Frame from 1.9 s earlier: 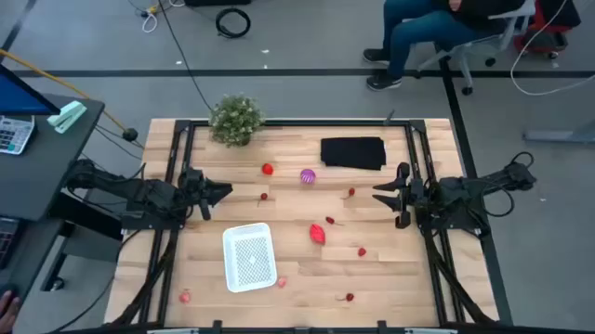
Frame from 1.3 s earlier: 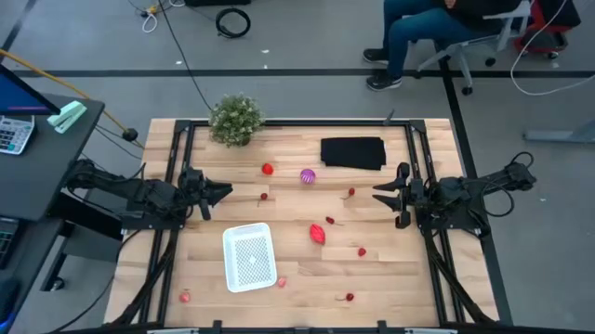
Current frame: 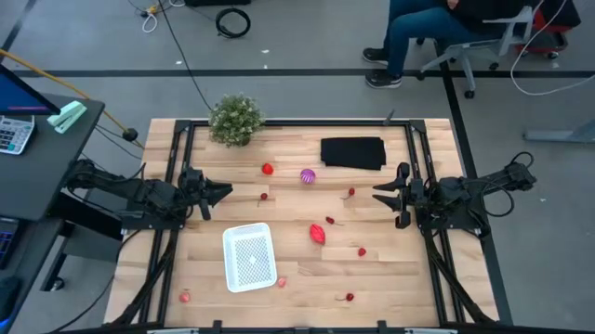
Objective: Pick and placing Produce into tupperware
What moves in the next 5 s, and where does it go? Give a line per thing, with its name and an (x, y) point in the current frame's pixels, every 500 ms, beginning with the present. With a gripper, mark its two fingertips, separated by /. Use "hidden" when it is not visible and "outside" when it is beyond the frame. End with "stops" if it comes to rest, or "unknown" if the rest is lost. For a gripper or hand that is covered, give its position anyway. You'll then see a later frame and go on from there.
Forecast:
robot's left gripper: (232, 185)/(233, 189) (232, 185)/(233, 189) (232, 185)/(233, 189) (232, 185)/(233, 189) (232, 185)/(233, 189) (231, 182)/(233, 187) (230, 178)/(231, 183) (228, 172)/(229, 179) (217, 159)/(218, 168) stops
robot's right gripper: (372, 196)/(372, 188) (372, 196)/(372, 188) (372, 196)/(372, 188) (372, 196)/(372, 188) (372, 196)/(372, 188) (372, 196)/(372, 188) (384, 176)/(384, 170) (386, 188)/(384, 181) (370, 189)/(370, 179) (352, 196)/(359, 186) (348, 197)/(355, 188)

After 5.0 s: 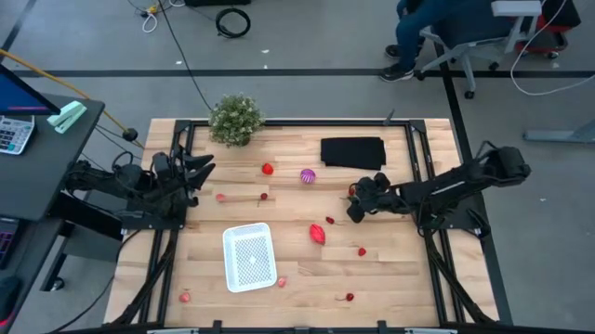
dark red cherry: (351, 192) hidden (338, 192) (303, 213) (261, 242) (251, 255) stops
robot's left gripper: (214, 157)/(216, 165) (215, 157)/(217, 166) (215, 158)/(216, 165) (215, 158)/(216, 164) (216, 159)/(216, 165) (224, 168)/(224, 173) (229, 192)/(230, 197) (221, 199)/(223, 205) (217, 195)/(221, 200) stops
robot's right gripper: (348, 197)/(355, 188) (346, 194)/(355, 187) (348, 190)/(350, 188) (297, 207)/(298, 204) (249, 257)/(247, 250) (249, 256)/(247, 244) (270, 233)/(268, 218) (288, 232)/(288, 218) stops

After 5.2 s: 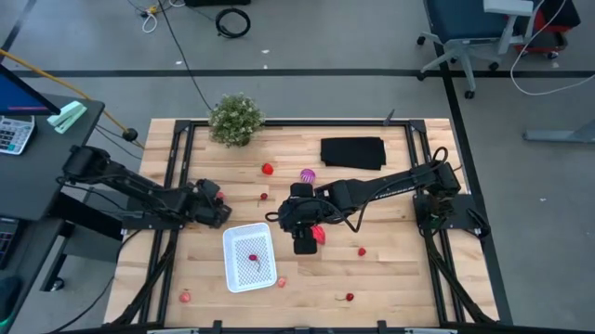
pink cherry: (219, 196) (227, 193) (238, 215) (248, 245) (256, 264) stops
robot's left gripper: (216, 194)/(222, 198) (227, 197)/(227, 197) (240, 204)/(241, 205) (244, 253)/(245, 256) (249, 257)/(252, 266) (222, 289)/(223, 296) (186, 309)/(189, 315) (181, 297)/(185, 306) (181, 293)/(185, 301) (182, 288)/(186, 295) (178, 292)/(182, 299)
robot's right gripper: (288, 231)/(288, 218) (288, 231)/(288, 218) (301, 233)/(300, 220) (318, 249)/(317, 235) (319, 255)/(319, 241) stops

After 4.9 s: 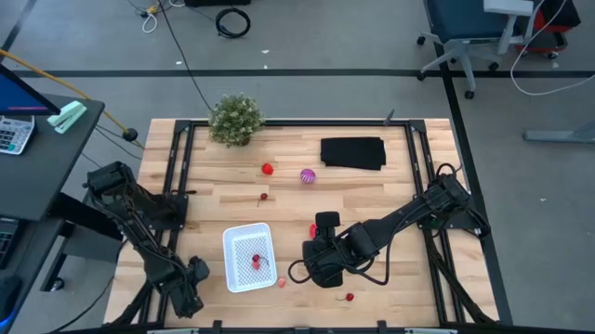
robot's left gripper: (179, 292)/(182, 298) (175, 290)/(179, 301) (172, 290)/(177, 299) (170, 295)/(172, 298) (198, 280)/(198, 280) (235, 250)/(235, 250) (245, 238)/(246, 240) (247, 231)/(250, 241) (223, 191)/(226, 198) (207, 160)/(212, 167) (207, 160)/(212, 167)
robot's right gripper: (315, 254)/(314, 239) (315, 254)/(314, 240) (315, 254)/(314, 240) (315, 254)/(314, 240) (313, 254)/(313, 239) (313, 253)/(313, 239) (322, 253)/(323, 239) (306, 213)/(307, 200) (264, 176)/(264, 168) (259, 186)/(259, 179) (257, 181)/(257, 173)

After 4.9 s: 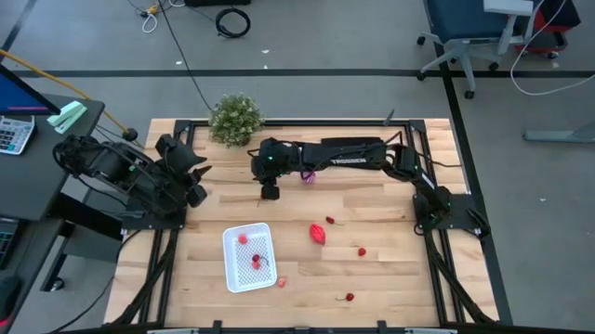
red strawberry: hidden hidden hidden hidden hidden (267, 171) hidden hidden hidden (253, 182) hidden
robot's right gripper: (254, 179)/(254, 172) (258, 171)/(260, 158) (254, 176)/(256, 163) (255, 169)/(258, 157) (256, 168)/(259, 157) (254, 159)/(254, 159) (255, 163)/(255, 160) (257, 166)/(260, 157) (259, 161)/(259, 160) (249, 167)/(249, 167) (242, 211)/(242, 211)

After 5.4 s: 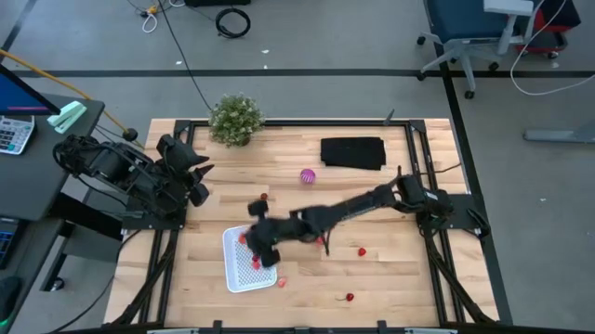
robot's left gripper: (209, 159)/(214, 165) (209, 159)/(214, 165) (210, 160)/(215, 165) (210, 163)/(215, 169) (211, 166)/(215, 172) (218, 173)/(222, 180) (222, 177)/(226, 183) (222, 177)/(226, 183) (224, 178)/(228, 184) (233, 181)/(237, 187) (232, 176)/(238, 185)
robot's right gripper: (243, 237)/(243, 237) (251, 272)/(251, 272) (263, 279)/(261, 275) (267, 294)/(261, 281) (295, 296)/(292, 286) (283, 285)/(281, 276) (279, 289)/(277, 280) (277, 284)/(277, 282) (251, 292)/(250, 289) (248, 275)/(247, 268) (255, 267)/(254, 254)

